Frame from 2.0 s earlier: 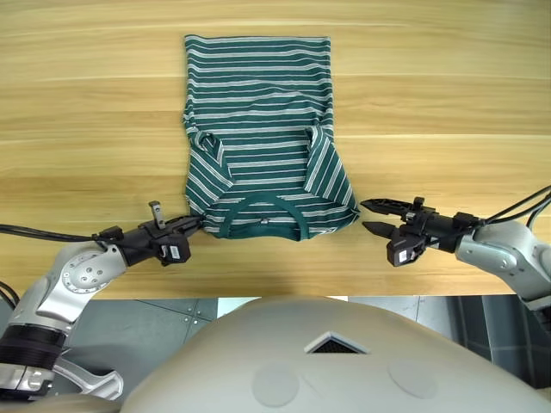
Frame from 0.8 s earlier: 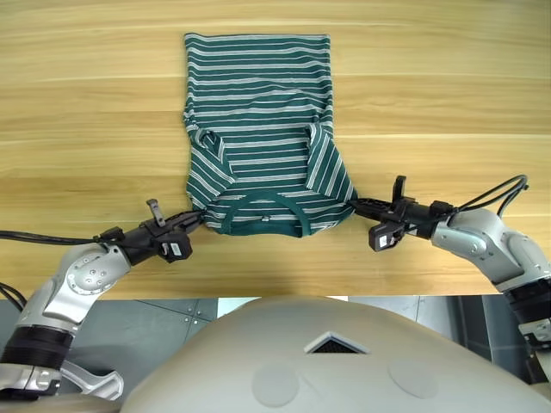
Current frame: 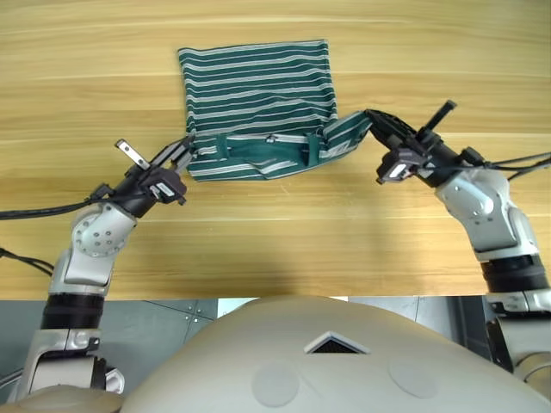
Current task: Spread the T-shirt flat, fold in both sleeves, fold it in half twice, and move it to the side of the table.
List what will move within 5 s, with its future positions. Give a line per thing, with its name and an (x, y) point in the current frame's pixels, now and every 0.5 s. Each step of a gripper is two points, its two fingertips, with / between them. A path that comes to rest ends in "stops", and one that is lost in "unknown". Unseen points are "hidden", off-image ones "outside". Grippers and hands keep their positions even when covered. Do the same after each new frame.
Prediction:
green striped T-shirt: (263, 113) (263, 89) (261, 87) (263, 91) (271, 103) (279, 114) (284, 121) (284, 122) (286, 144) (284, 156) (288, 165)
left gripper: (193, 136)/(195, 141) (190, 40)/(195, 46) (177, 35)/(194, 45) (178, 28)/(202, 46) (198, 19)/(224, 48) (219, 10)/(246, 50) (255, 80)/(274, 121) (201, 102)/(230, 132) (224, 149)/(254, 182) (160, 85)/(210, 119) (126, 57)/(183, 91)
right gripper: (366, 110)/(366, 118) (340, 19)/(338, 27) (344, 7)/(333, 28) (352, 6)/(333, 37) (366, 22)/(342, 55) (380, 37)/(350, 74) (357, 65)/(333, 100) (340, 74)/(327, 102) (327, 83)/(320, 113) (324, 129)/(320, 155) (340, 152)/(332, 177)

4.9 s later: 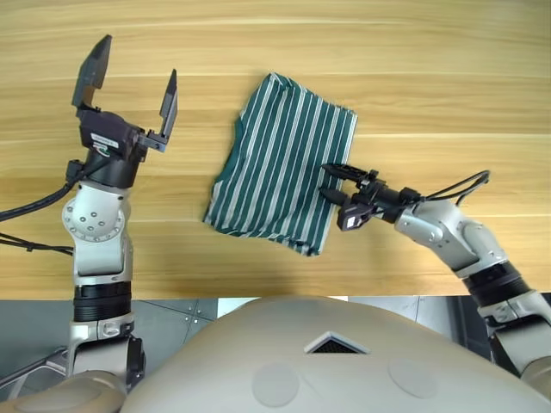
green striped T-shirt: (282, 166) (310, 162) (321, 160) (321, 160) (321, 161) (317, 162) (313, 164) (308, 164) (303, 163) (296, 170) (297, 149)
left gripper: (109, 34)/(175, 69) (193, 146)/(216, 180) (251, 209)/(246, 241) (288, 205)/(279, 236) (277, 203)/(274, 219) (273, 205)/(269, 217) (269, 206)/(264, 215) (262, 206)/(258, 215) (255, 206)/(252, 214) (251, 218)/(247, 225) (244, 159)/(244, 166)
right gripper: (322, 166)/(319, 189) (410, 94)/(383, 127) (437, 107)/(412, 138) (438, 109)/(415, 139) (423, 176)/(410, 202) (399, 188)/(392, 214) (375, 199)/(374, 225) (365, 208)/(366, 227) (359, 216)/(362, 228) (355, 219)/(359, 228) (357, 152)/(359, 161)

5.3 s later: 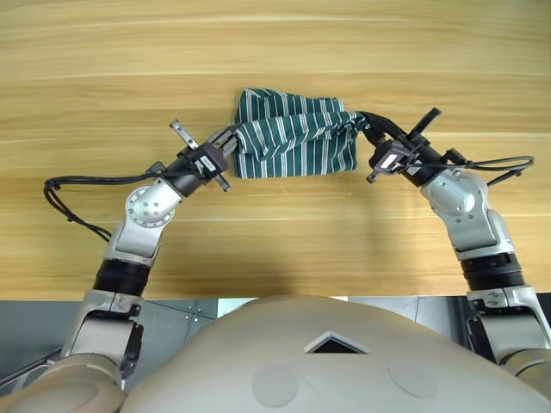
green striped T-shirt: (297, 136) (295, 126) (294, 116) (293, 107) (292, 103) (292, 99) (292, 98) (293, 97) (365, 99) (456, 102) (492, 114)
left gripper: (240, 124)/(243, 131) (225, 105)/(245, 112) (210, 86)/(248, 93) (197, 70)/(250, 76) (194, 66)/(250, 66) (191, 62)/(251, 56) (143, 89)/(193, 75) (94, 115)/(135, 95) (86, 121)/(126, 100) (87, 122)/(127, 102) (64, 124)/(108, 101)
right gripper: (359, 112)/(359, 120) (370, 80)/(355, 103) (381, 49)/(352, 85) (383, 24)/(344, 72) (347, 25)/(318, 75) (311, 27)/(293, 77) (315, 20)/(288, 71) (319, 13)/(283, 65) (420, 54)/(369, 80) (545, 108)/(478, 102) (549, 99)/(482, 89)

